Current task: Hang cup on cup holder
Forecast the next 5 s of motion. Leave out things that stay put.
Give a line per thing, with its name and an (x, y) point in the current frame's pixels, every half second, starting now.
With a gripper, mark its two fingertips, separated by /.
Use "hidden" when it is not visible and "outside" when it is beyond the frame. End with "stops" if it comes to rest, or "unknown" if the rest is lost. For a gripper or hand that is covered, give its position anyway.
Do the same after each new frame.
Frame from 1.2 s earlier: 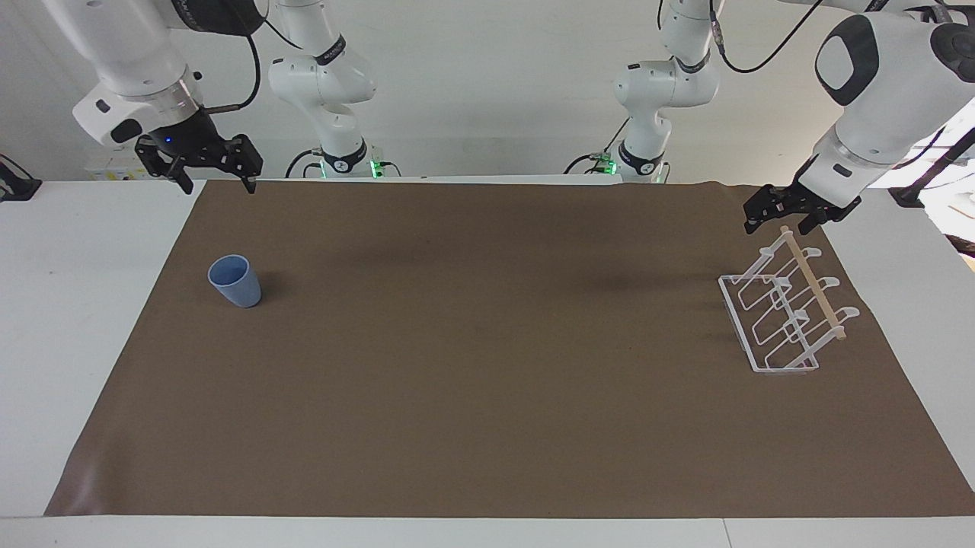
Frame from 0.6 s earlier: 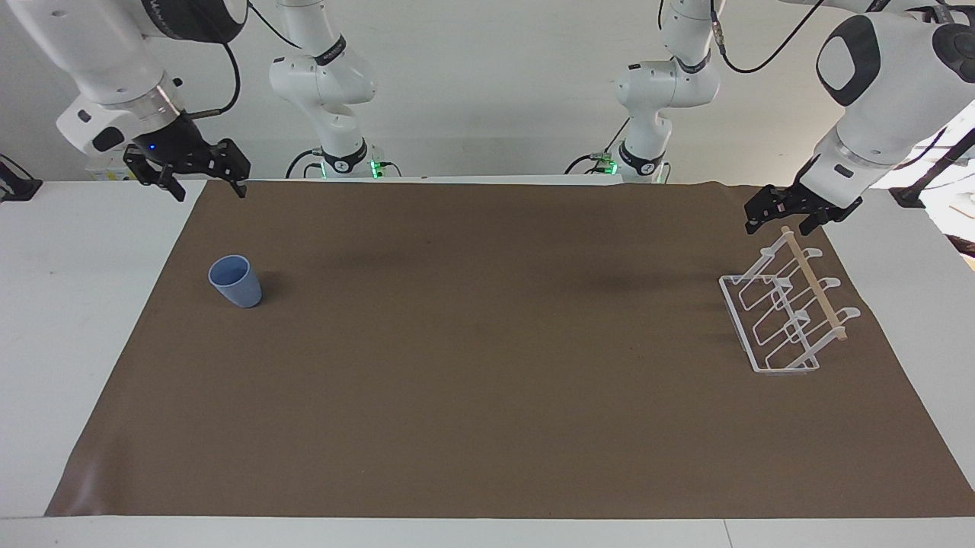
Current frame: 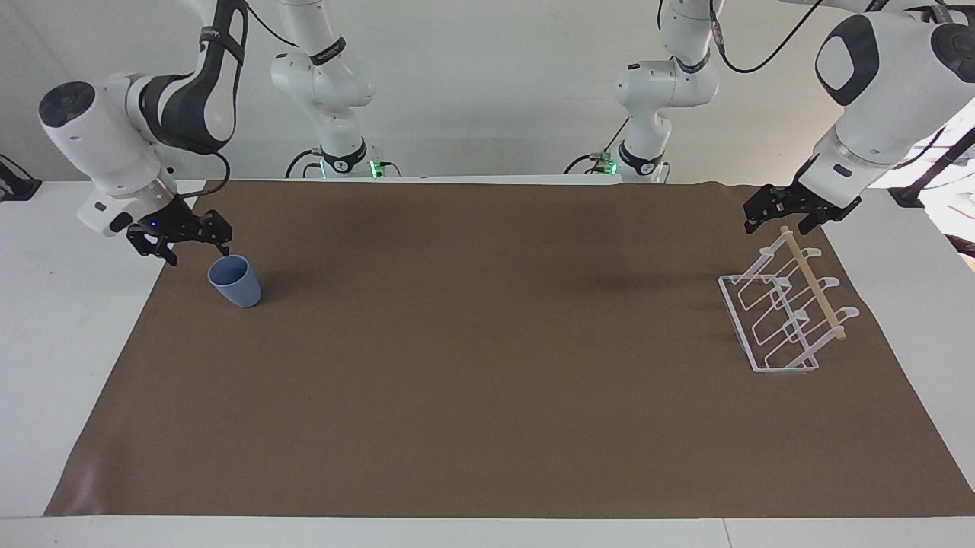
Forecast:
blue plastic cup: (235, 282) (235, 282) (235, 282) (239, 282) (259, 257) (365, 245) (470, 218) (509, 211) (534, 206) (535, 204) (547, 211)
robot's left gripper: (752, 228)/(803, 228) (760, 228)/(809, 227) (760, 227)/(810, 227) (762, 229)/(811, 225) (743, 246)/(780, 225) (673, 245)/(687, 213) (617, 235)/(617, 197) (565, 239)/(561, 200) (535, 231)/(536, 193) (536, 236)/(538, 201) (541, 237)/(542, 208)
robot's right gripper: (177, 262)/(225, 253) (190, 288)/(233, 280) (204, 292)/(229, 287) (222, 285)/(224, 284) (238, 266)/(241, 265) (351, 256)/(353, 255) (456, 228)/(457, 227) (509, 217)/(510, 216) (521, 217)/(523, 216) stops

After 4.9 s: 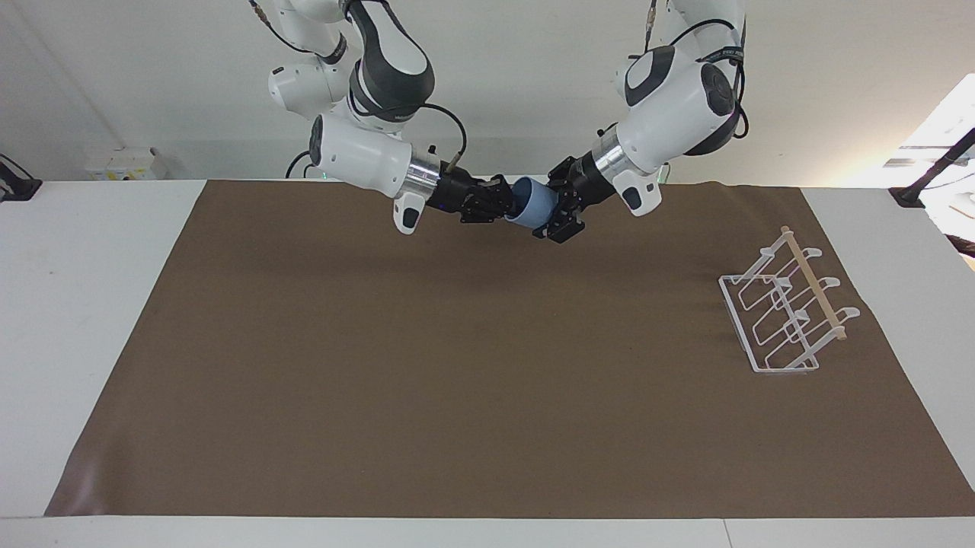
blue plastic cup: (536, 204) (604, 228) (709, 248) (792, 278) (811, 298) (810, 298) (799, 303) (786, 324) stops
robot's left gripper: (538, 235)/(538, 205) (597, 257)/(600, 229) (727, 267)/(727, 235) (819, 315)/(815, 278) (839, 321)/(832, 282) (842, 319)/(835, 282) (825, 323)/(817, 285) (825, 325)/(812, 279) (832, 294)/(826, 246) (789, 282)/(812, 242) (755, 245)/(796, 223)
robot's right gripper: (522, 216)/(524, 215) (476, 238)/(494, 226) (323, 261)/(359, 252) (165, 190)/(218, 196) (177, 191)/(232, 195) (175, 191)/(232, 194) (174, 187)/(231, 190) (156, 182)/(213, 185) stops

